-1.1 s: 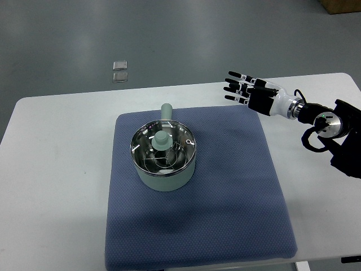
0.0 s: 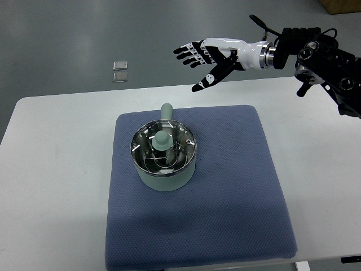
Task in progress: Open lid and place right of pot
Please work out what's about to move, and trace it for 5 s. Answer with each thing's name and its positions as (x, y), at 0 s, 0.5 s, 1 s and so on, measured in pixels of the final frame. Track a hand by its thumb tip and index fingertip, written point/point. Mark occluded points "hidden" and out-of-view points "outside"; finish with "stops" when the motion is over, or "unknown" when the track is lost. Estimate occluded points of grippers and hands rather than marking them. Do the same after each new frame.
glass lid with green knob: (163, 147) (163, 147) (163, 147) (163, 147) (163, 147) (163, 147) (163, 147) (163, 147) (161, 147) (160, 142) (172, 119)
white and black robot hand: (192, 90)/(174, 52) (182, 107)/(146, 76) (179, 124)/(136, 101) (182, 141)/(138, 126) (184, 142)/(142, 128) (184, 143)/(147, 134) (176, 142)/(142, 132) (170, 142)/(148, 137) (166, 140)/(149, 138) (166, 134)/(148, 131) (178, 111)/(162, 107)

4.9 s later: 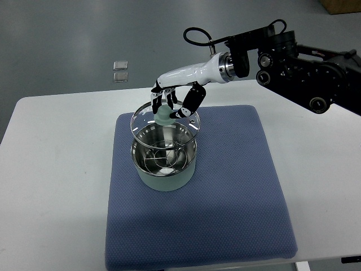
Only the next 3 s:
glass lid with green knob: (165, 124) (196, 106) (214, 117) (229, 128) (233, 149) stops
white and black robot hand: (171, 116)/(155, 112) (203, 98)/(188, 91) (221, 109)/(208, 102) (236, 120)/(222, 112) (241, 136)/(223, 117) (234, 115)/(215, 78) (232, 88)/(215, 63)

